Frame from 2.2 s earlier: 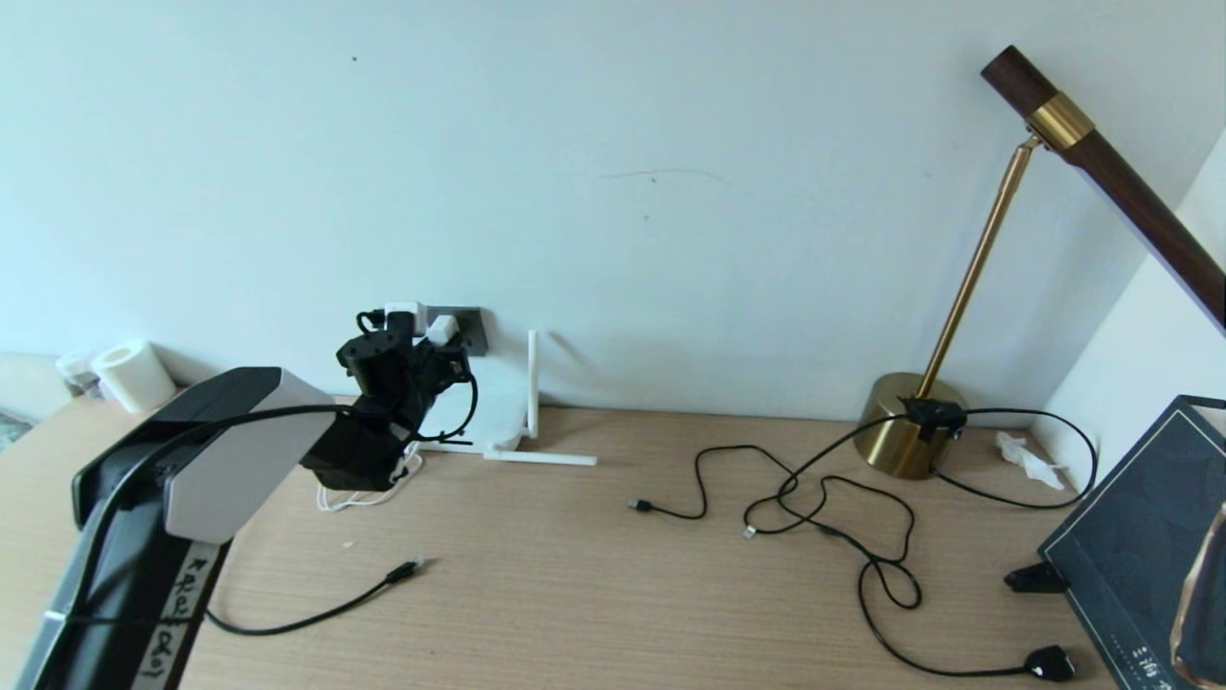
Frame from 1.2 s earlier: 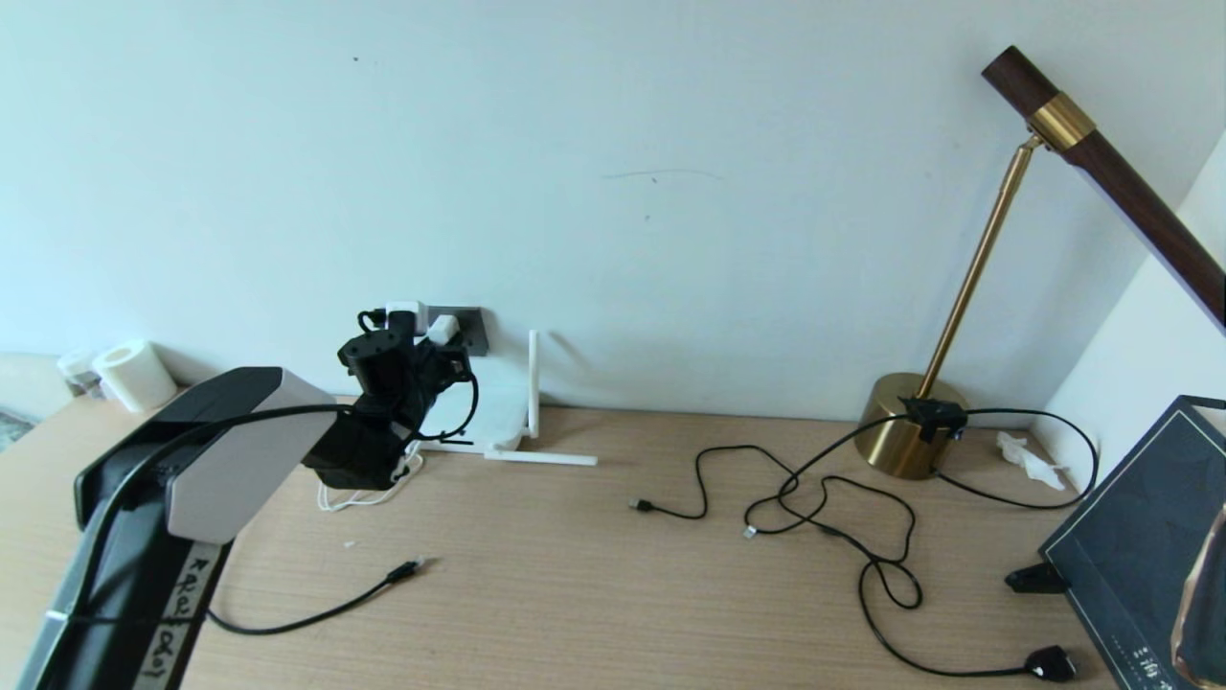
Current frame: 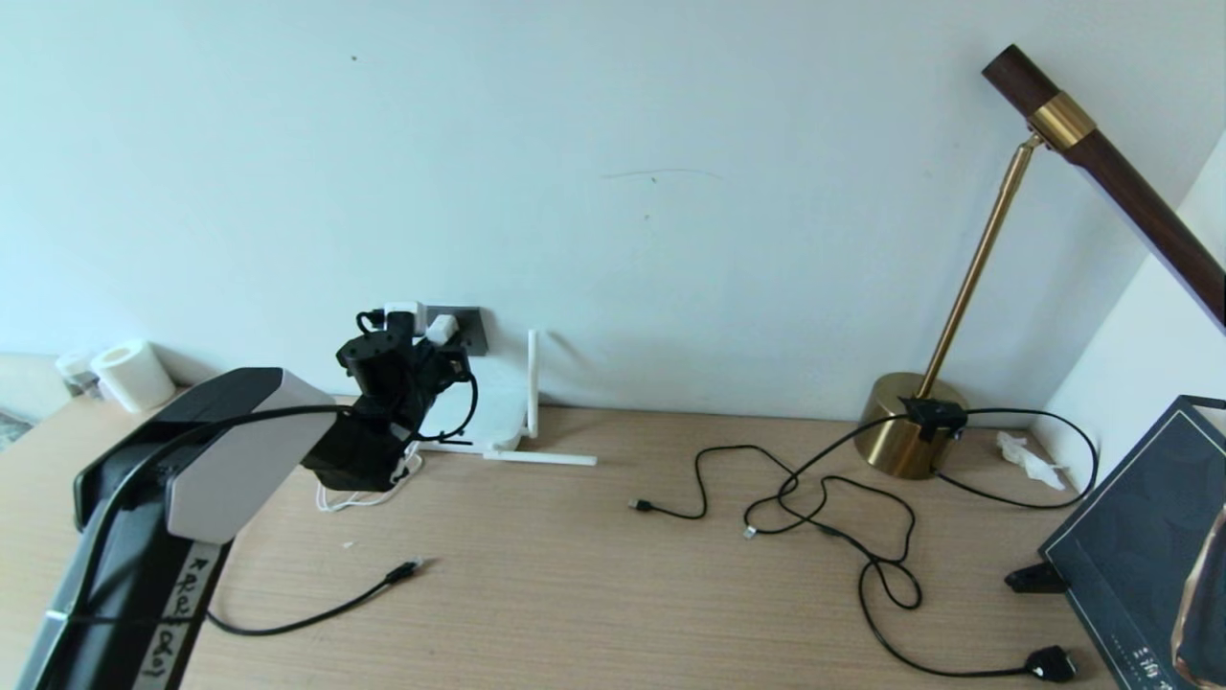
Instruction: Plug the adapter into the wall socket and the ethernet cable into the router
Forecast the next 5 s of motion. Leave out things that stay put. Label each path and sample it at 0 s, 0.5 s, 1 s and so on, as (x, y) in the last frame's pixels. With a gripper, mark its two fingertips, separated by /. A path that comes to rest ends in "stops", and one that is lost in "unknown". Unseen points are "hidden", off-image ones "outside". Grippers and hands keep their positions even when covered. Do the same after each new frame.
robot's left gripper: (435, 326)/(453, 326) (434, 330)/(452, 330) (432, 330)/(450, 330) (429, 329)/(452, 329) (416, 327)/(466, 327) (411, 327)/(470, 327) (406, 343)/(473, 344) (377, 355)/(458, 371) (319, 508)/(404, 553) (328, 565)/(395, 630) (329, 547)/(379, 616)

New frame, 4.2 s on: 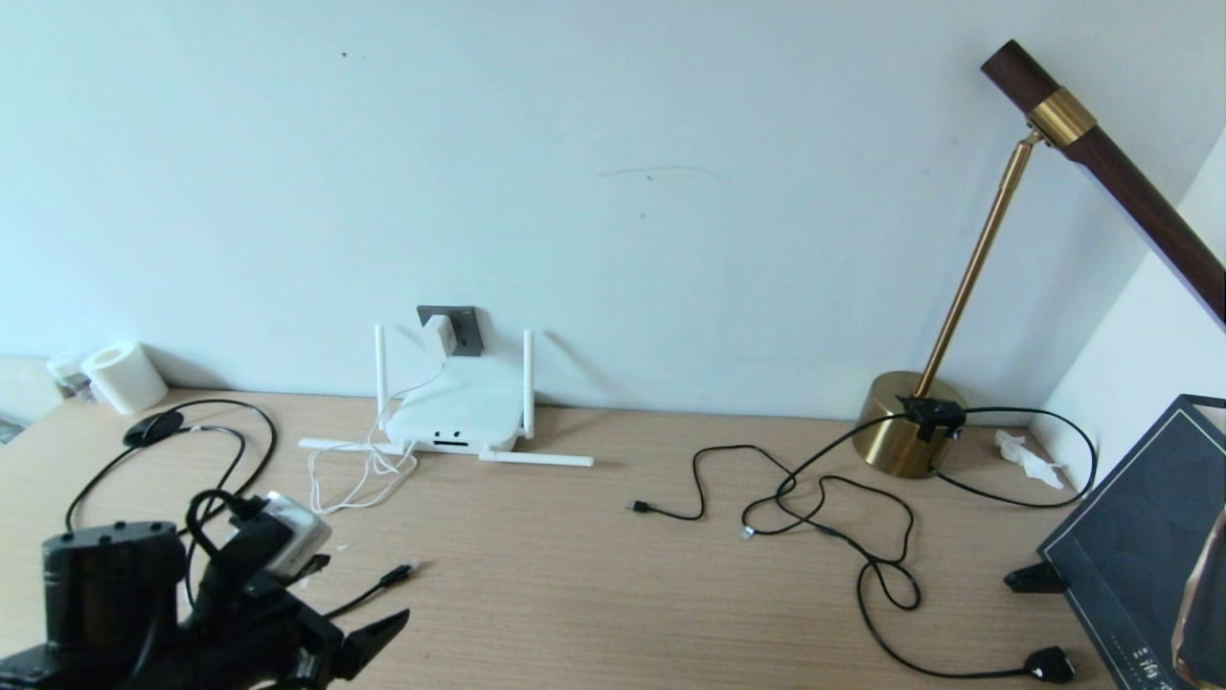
black ethernet cable: (234, 560) (234, 560) (234, 560) (234, 560) (234, 560) (234, 560) (234, 560) (234, 560) (236, 558) (241, 554) (287, 527)
robot's left gripper: (311, 558)/(391, 614) (333, 542)/(396, 604) (325, 552)/(355, 611) (339, 589)/(340, 592) (344, 594)/(344, 597) (349, 560)/(366, 600) (359, 549)/(382, 605) (368, 558)/(386, 605) (376, 585)/(377, 587) (383, 579)/(383, 582) (506, 491)/(506, 494)

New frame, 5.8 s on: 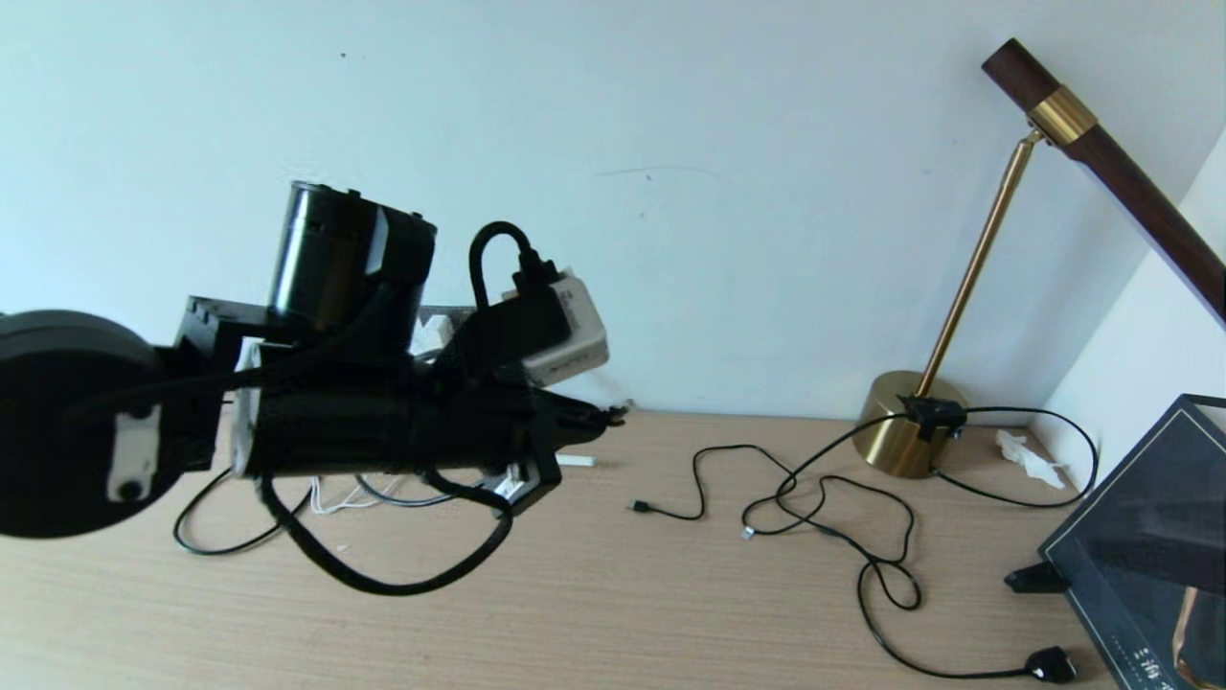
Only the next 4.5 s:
black ethernet cable: (360, 483) (398, 483) hidden hidden hidden hidden hidden hidden hidden hidden
robot's left gripper: (589, 409)/(591, 412) (684, 419)/(686, 423) (753, 443)/(754, 447) (782, 459)/(783, 463) (795, 464)/(796, 468) stops
robot's right gripper: (1125, 501)/(1089, 537) (925, 428)/(925, 478) (871, 427)/(879, 472) (829, 432)/(846, 474) (809, 439)/(827, 478) (808, 430)/(823, 466) (807, 424)/(818, 464) (800, 438)/(809, 465) (802, 466)/(804, 468) (799, 471)/(801, 473)

